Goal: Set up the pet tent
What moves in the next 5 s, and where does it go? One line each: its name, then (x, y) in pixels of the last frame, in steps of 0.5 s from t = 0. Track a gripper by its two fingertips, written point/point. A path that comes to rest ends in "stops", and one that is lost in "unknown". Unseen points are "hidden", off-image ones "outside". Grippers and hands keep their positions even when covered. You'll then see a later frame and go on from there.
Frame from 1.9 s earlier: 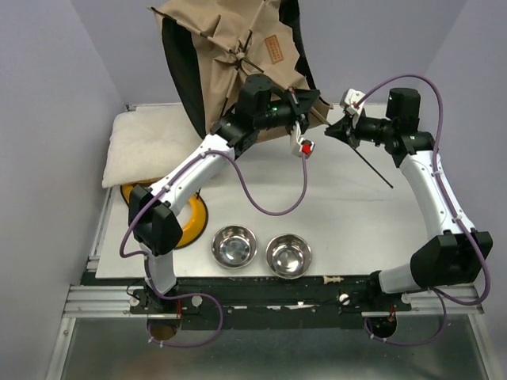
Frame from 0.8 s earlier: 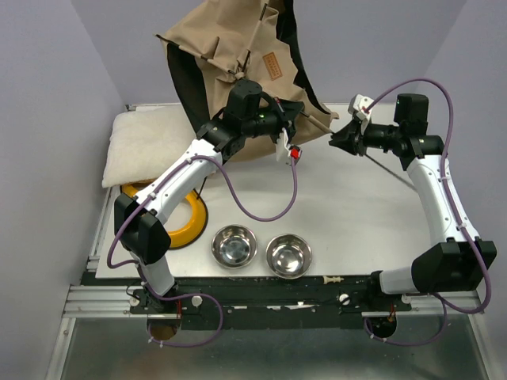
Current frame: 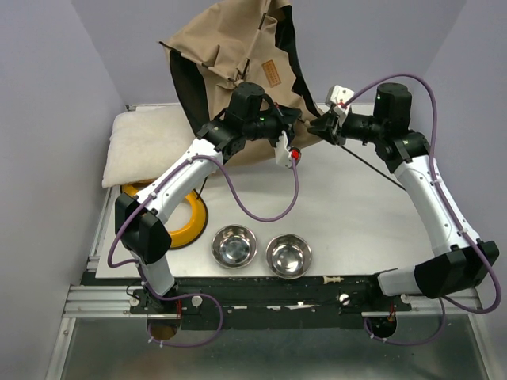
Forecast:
tan fabric pet tent: (240, 84) (238, 85) (238, 87) (241, 98) (247, 107) (253, 110) (256, 111) (258, 112) (255, 113) (249, 113) (249, 113)
thin black tent pole: (284, 109) (280, 110) (280, 111) (291, 117) (312, 123) (327, 131) (332, 135) (338, 137) (339, 140) (333, 143) (331, 145)
thin black tent pole: (239, 82) (238, 83) (237, 84) (235, 95) (240, 100) (242, 101) (243, 101) (245, 102) (236, 103) (224, 103) (224, 103)
robot's left gripper: (300, 115)/(300, 115) (297, 114)/(297, 114) (293, 112)/(293, 112) (288, 112)/(288, 114) (310, 113)/(308, 121) (314, 119)/(311, 130) (311, 118)/(308, 127) (321, 126)/(316, 141) (309, 132)/(309, 132) (283, 125)/(283, 125) (281, 127)/(281, 127)
robot's right gripper: (309, 129)/(311, 123) (313, 128)/(316, 121) (316, 125)/(316, 124) (321, 129)/(321, 129) (325, 134)/(325, 134) (325, 136)/(325, 136) (325, 136)/(325, 136) (324, 137)/(324, 137) (325, 148)/(333, 127) (353, 158)/(363, 139) (366, 160)/(366, 160)

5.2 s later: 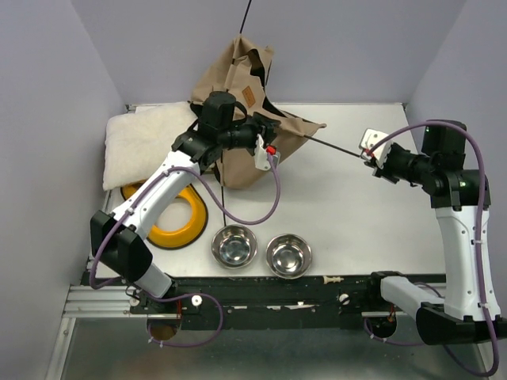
tan fabric pet tent: (249, 113) (255, 113) (264, 113) (255, 115) (250, 116) (249, 116) (249, 116) (254, 114) (265, 115) (279, 117) (281, 118)
thin black tent pole: (330, 146) (336, 150) (344, 156) (327, 152) (319, 151) (317, 151) (318, 151) (323, 153) (330, 157) (336, 164) (328, 161)
thin black tent pole: (224, 103) (228, 103) (232, 104) (224, 104) (222, 104) (223, 104) (223, 104) (227, 104) (233, 104) (247, 105) (244, 105)
robot's left gripper: (281, 123)/(278, 136) (296, 128)/(295, 132) (323, 146)/(322, 147) (353, 150)/(348, 163) (287, 115)/(284, 130) (283, 115)/(278, 134) (281, 127)/(276, 142) (293, 138)/(292, 138) (312, 145)/(312, 145) (326, 159)/(326, 159) (321, 156)/(321, 156)
robot's right gripper: (366, 160)/(366, 160) (363, 162)/(363, 162) (360, 162)/(360, 162) (347, 160)/(347, 160) (344, 161)/(344, 161) (344, 162)/(344, 162) (345, 162)/(345, 162) (345, 163)/(345, 163) (346, 165)/(346, 165) (336, 167)/(336, 166) (351, 171)/(357, 160)

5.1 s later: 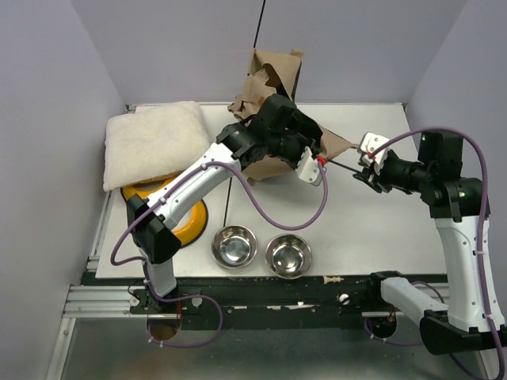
tan fabric pet tent: (281, 118) (277, 115) (275, 115) (269, 115) (263, 115) (265, 116) (267, 117) (265, 118) (255, 118) (250, 118) (246, 118)
thin black tent pole: (326, 161) (314, 154) (302, 151) (291, 148) (282, 145) (281, 145) (281, 145) (279, 148) (269, 147) (264, 146) (259, 145)
thin black tent pole: (243, 104) (236, 104) (234, 104) (227, 104) (222, 104) (225, 104) (226, 104) (224, 104) (214, 105) (208, 105) (202, 106)
robot's left gripper: (319, 154)/(319, 154) (312, 150)/(312, 150) (329, 155)/(328, 158) (326, 158)/(326, 158) (322, 160)/(322, 160) (322, 162)/(322, 163) (325, 164)/(325, 164) (321, 164)/(321, 164) (309, 152)/(305, 162) (306, 147)/(303, 163) (318, 154)/(316, 163)
robot's right gripper: (355, 174)/(360, 163) (364, 178)/(364, 178) (357, 177)/(357, 177) (336, 169)/(336, 169) (320, 167)/(320, 167) (314, 179)/(318, 165) (335, 171)/(337, 164) (348, 178)/(348, 178) (328, 168)/(328, 168) (320, 161)/(320, 161) (316, 163)/(316, 163)

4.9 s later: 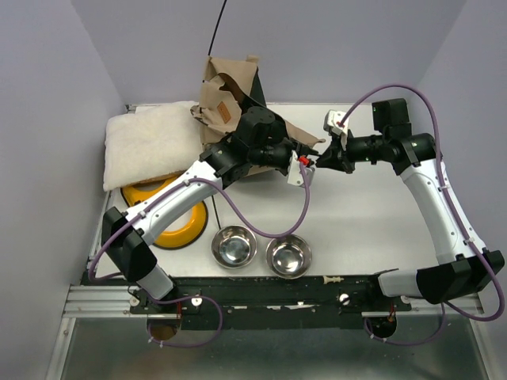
tan fabric pet tent: (246, 118) (244, 118) (239, 118) (236, 119) (235, 120) (234, 120) (232, 120) (230, 120) stops
thin black tent pole: (259, 145) (258, 145) (255, 141) (251, 144) (249, 144) (248, 143) (245, 143) (242, 140) (238, 136) stops
thin black tent pole: (202, 106) (201, 106) (195, 107) (193, 108) (192, 108) (191, 108) (189, 108) stops
robot's left gripper: (318, 153)/(316, 163) (319, 154)/(318, 158) (311, 153)/(311, 153) (300, 158)/(300, 158) (298, 160)/(298, 160) (295, 158)/(295, 158) (295, 159)/(295, 159) (285, 149)/(285, 149) (284, 143)/(284, 143) (278, 143)/(278, 143) (278, 139)/(278, 139)
robot's right gripper: (316, 163)/(316, 163) (313, 163)/(313, 163) (311, 173)/(316, 147) (324, 159)/(329, 135) (306, 141)/(308, 125) (301, 142)/(302, 127) (300, 136)/(300, 136) (300, 138)/(300, 138) stops

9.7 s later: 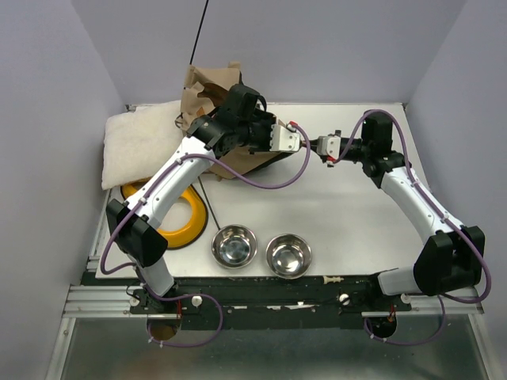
robot's left gripper: (278, 142)/(278, 142) (278, 144)/(278, 144) (278, 145)/(278, 145) (281, 142)/(281, 142) (280, 156)/(280, 156) (281, 146)/(281, 146) (282, 149)/(282, 149) (282, 150)/(282, 150) (286, 152)/(286, 152) stops
robot's right gripper: (302, 144)/(302, 144) (301, 145)/(301, 145) (302, 146)/(302, 146) (302, 145)/(302, 145) (301, 149)/(301, 149) (302, 146)/(302, 146) (302, 149)/(302, 149) (299, 148)/(299, 148) (297, 153)/(298, 150) (298, 160)/(299, 149) (309, 160)/(310, 151)

